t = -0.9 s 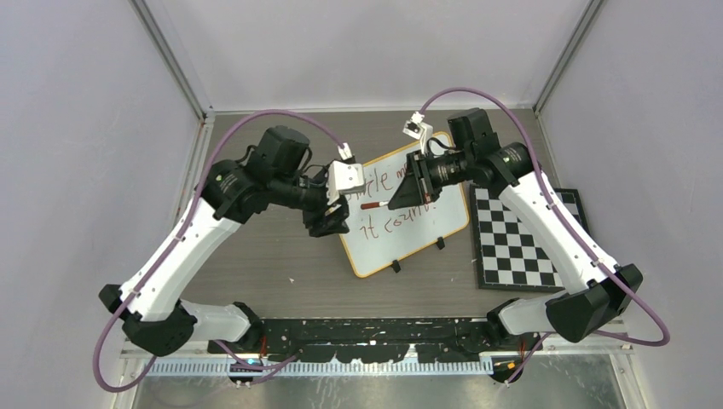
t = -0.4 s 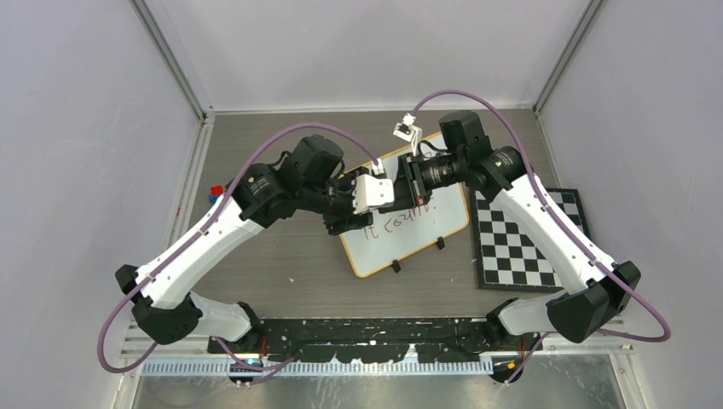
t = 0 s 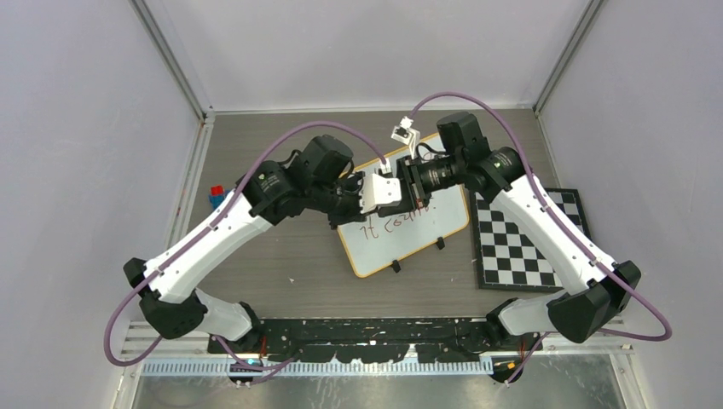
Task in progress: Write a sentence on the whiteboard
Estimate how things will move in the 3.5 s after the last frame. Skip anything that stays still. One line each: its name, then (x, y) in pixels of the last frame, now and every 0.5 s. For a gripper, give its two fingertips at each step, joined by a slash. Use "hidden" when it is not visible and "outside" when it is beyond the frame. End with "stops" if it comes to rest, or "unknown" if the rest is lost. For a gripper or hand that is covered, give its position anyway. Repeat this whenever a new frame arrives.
white marker with red cap: hidden (377, 203) (302, 159) (252, 197) (245, 231) (252, 237) stops
robot's left gripper: (368, 215)/(368, 218) (376, 213)/(377, 216) (304, 168)/(306, 169) (241, 218)/(243, 218) (243, 246)/(245, 246) (241, 251)/(252, 253) (231, 205)/(259, 212) (210, 178)/(239, 174)
robot's right gripper: (379, 214)/(380, 213) (389, 198)/(393, 194) (446, 146)/(461, 146) (490, 182)/(510, 186) (490, 210)/(512, 212) (493, 217)/(517, 217) (500, 209)/(526, 208) (514, 174)/(540, 178)

